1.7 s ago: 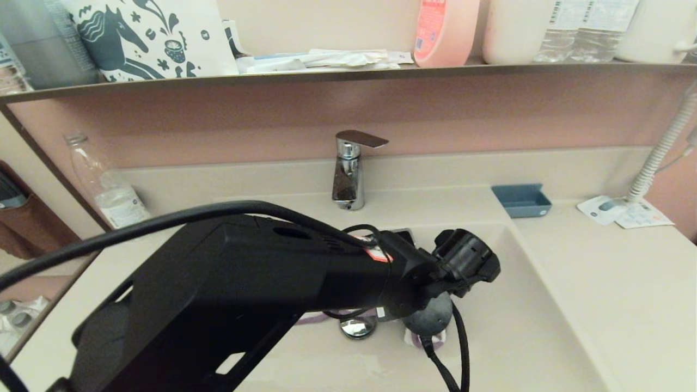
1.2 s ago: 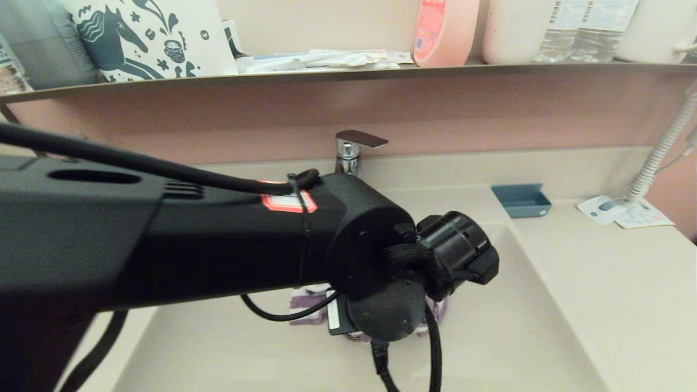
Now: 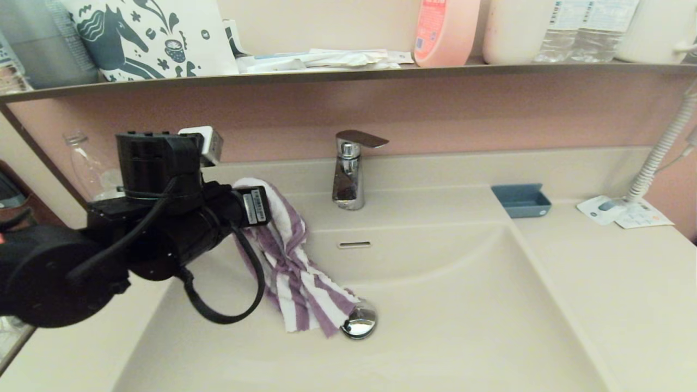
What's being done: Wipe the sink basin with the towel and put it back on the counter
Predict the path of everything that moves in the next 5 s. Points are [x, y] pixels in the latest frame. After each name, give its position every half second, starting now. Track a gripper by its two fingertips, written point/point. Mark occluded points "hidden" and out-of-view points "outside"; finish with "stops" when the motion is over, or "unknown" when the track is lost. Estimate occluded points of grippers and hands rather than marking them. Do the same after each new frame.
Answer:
purple and white striped towel: [290, 261] [288, 255] [291, 251] [300, 253] [309, 255] [309, 256] [283, 256] [268, 255] [285, 256] [309, 254] [306, 255]
robot's left gripper: [251, 194]/[257, 194] [263, 174]/[269, 174] [274, 203]/[279, 203] [301, 217]/[306, 217] [319, 215]/[324, 215] [312, 212]/[317, 212] [255, 222]/[261, 222] [232, 218]/[238, 218] [288, 209]/[293, 208] [318, 200]/[323, 200] [310, 204]/[315, 204]

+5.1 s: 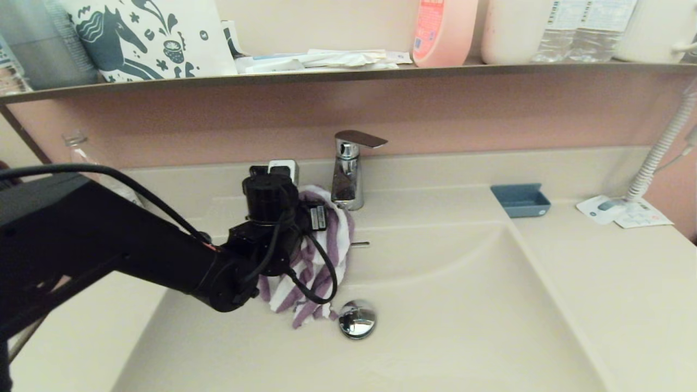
purple and white striped towel: [305, 255] [279, 254] [179, 231] [102, 231] [83, 278] [63, 324] [63, 345] [70, 348] stops
robot's left gripper: [302, 204]/[307, 204] [239, 201]/[245, 201] [150, 178]/[158, 178] outside outside outside outside/[5, 348] [26, 351]/[57, 346] [14, 347]/[78, 341] outside/[59, 369] outside/[60, 347]

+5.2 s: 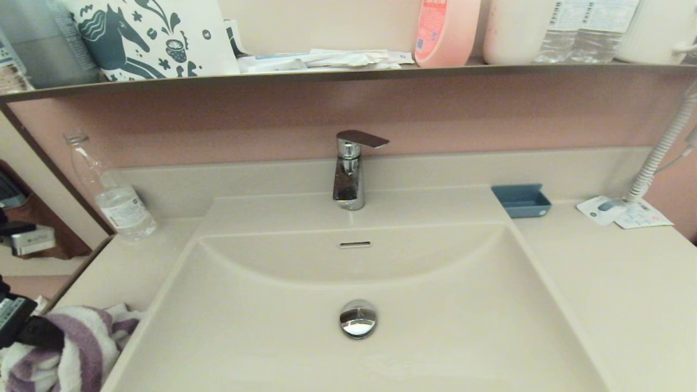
robot's left gripper: [2, 335]/[64, 353] [15, 337]/[74, 351] outside/[33, 349] outside/[15, 342] [26, 335]/[26, 335] outside outside stops

